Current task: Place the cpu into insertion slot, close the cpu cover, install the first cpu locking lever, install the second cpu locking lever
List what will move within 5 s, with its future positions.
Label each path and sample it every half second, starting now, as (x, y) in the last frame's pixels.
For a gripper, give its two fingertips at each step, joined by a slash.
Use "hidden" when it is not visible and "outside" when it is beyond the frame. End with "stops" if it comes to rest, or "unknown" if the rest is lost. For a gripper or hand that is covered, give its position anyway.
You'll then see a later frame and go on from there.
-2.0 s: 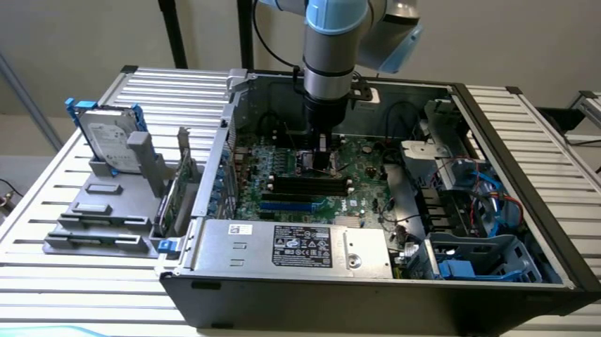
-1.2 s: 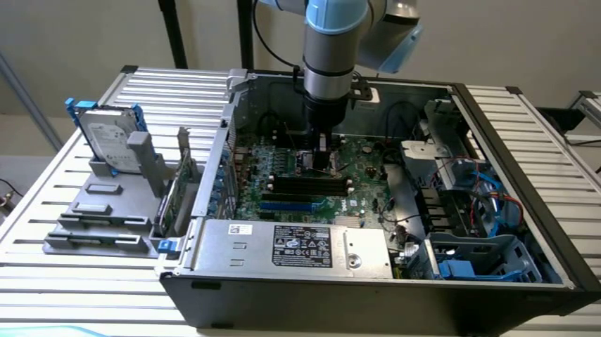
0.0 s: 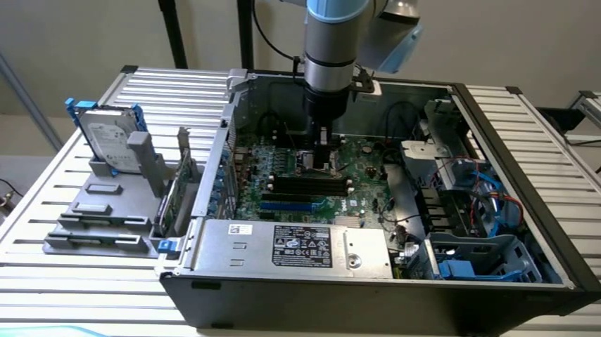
gripper: (317, 169)/(317, 150) (316, 163)/(315, 146) (309, 156)/(309, 147) (297, 150)/(298, 148) (292, 147)/(292, 147) (291, 147)/(291, 147) (291, 147)/(291, 147) (291, 147)/(291, 147) (292, 147)/(292, 147) (301, 147)/(301, 147) (312, 146)/(312, 146)

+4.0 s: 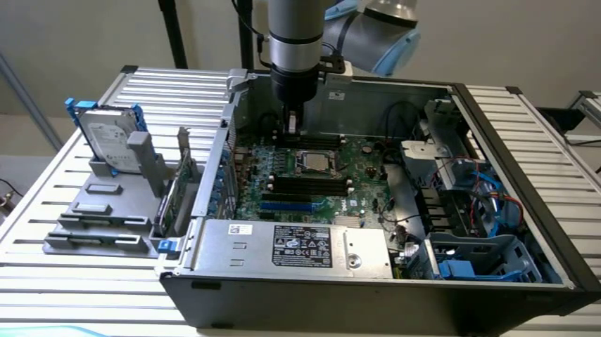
gripper: (292, 147)/(292, 147) (301, 147)/(301, 147) (312, 146)/(312, 146) (325, 144)/(325, 144) (337, 141)/(337, 141) (349, 140)/(349, 140) (361, 140)/(361, 140) (370, 141)/(370, 140) (370, 144)/(369, 144) (368, 148)/(368, 147) (367, 151)/(367, 150)

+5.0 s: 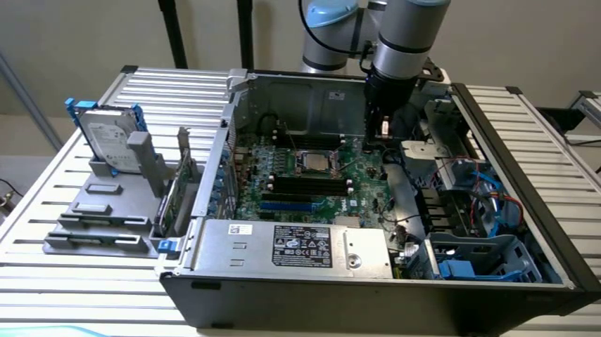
metal cpu socket cover: (347, 156) (344, 155) (341, 154) (338, 153) (332, 155) (326, 157) (320, 160) stops
gripper: (367, 151)/(367, 150) (363, 150)/(363, 150) (361, 149)/(361, 149) (354, 148)/(354, 148) (347, 147)/(347, 147) (340, 147)/(340, 146) (333, 146)/(333, 146) (327, 145)/(327, 145) (322, 145)/(322, 145) (318, 147)/(318, 147) (309, 151)/(309, 151)

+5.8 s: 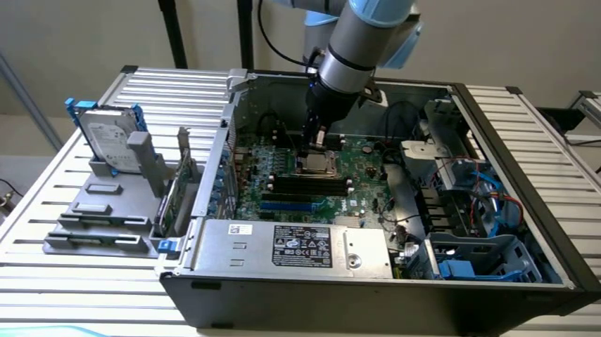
gripper: (302, 157)/(302, 156) (299, 159)/(299, 159) (299, 161)/(299, 161) (298, 162)/(298, 162) (298, 164)/(298, 164) (298, 164)/(298, 164) (298, 164)/(298, 164) (298, 159)/(298, 159) (293, 156)/(293, 156) (282, 156)/(282, 155) (278, 155)/(278, 155)

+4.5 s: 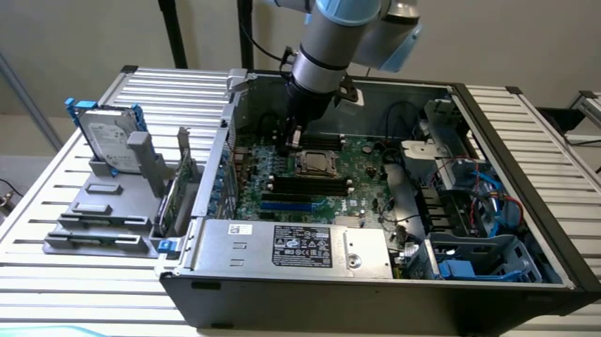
gripper: (282, 156)/(282, 155) (278, 155)/(278, 155) (278, 155)/(278, 155) (278, 155)/(278, 155) (278, 155)/(278, 155) (276, 153)/(276, 153) (274, 152)/(274, 151) (274, 150)/(274, 150) (274, 148)/(274, 148) (274, 146)/(274, 146) (274, 143)/(275, 143)

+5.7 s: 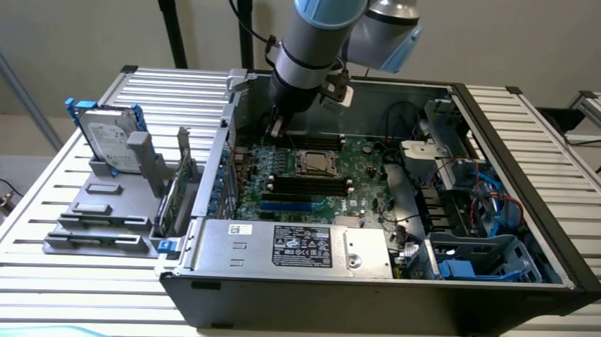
thin metal cpu locking lever: (290, 137) (290, 137) (290, 137) (290, 137) (291, 137) (292, 137) (294, 136) (297, 136) (301, 137) (305, 138) (308, 138)
gripper: (274, 138)/(274, 137) (275, 135)/(275, 135) (276, 133)/(276, 133) (277, 130)/(277, 130) (279, 128)/(279, 128) (281, 127)/(281, 127) (284, 127)/(284, 127) (289, 127)/(289, 127) (298, 128)/(298, 128) (302, 128)/(302, 128) (302, 131)/(302, 131)

